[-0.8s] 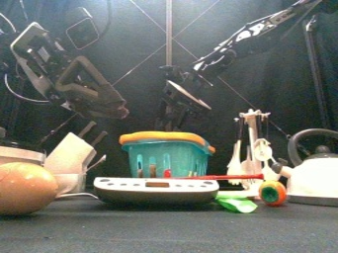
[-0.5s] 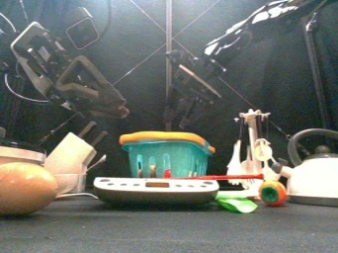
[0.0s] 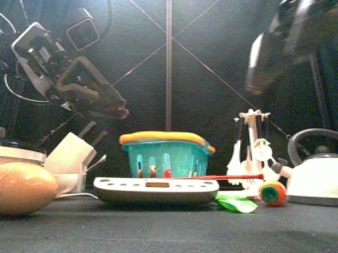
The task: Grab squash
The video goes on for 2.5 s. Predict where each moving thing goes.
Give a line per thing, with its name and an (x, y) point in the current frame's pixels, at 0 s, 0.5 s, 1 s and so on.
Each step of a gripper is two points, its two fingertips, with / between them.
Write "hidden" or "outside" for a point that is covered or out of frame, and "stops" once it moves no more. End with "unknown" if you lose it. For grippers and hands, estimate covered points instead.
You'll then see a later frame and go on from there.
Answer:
right gripper: (249, 90)/(258, 94) outside outside outside outside (258, 149)/(278, 157)

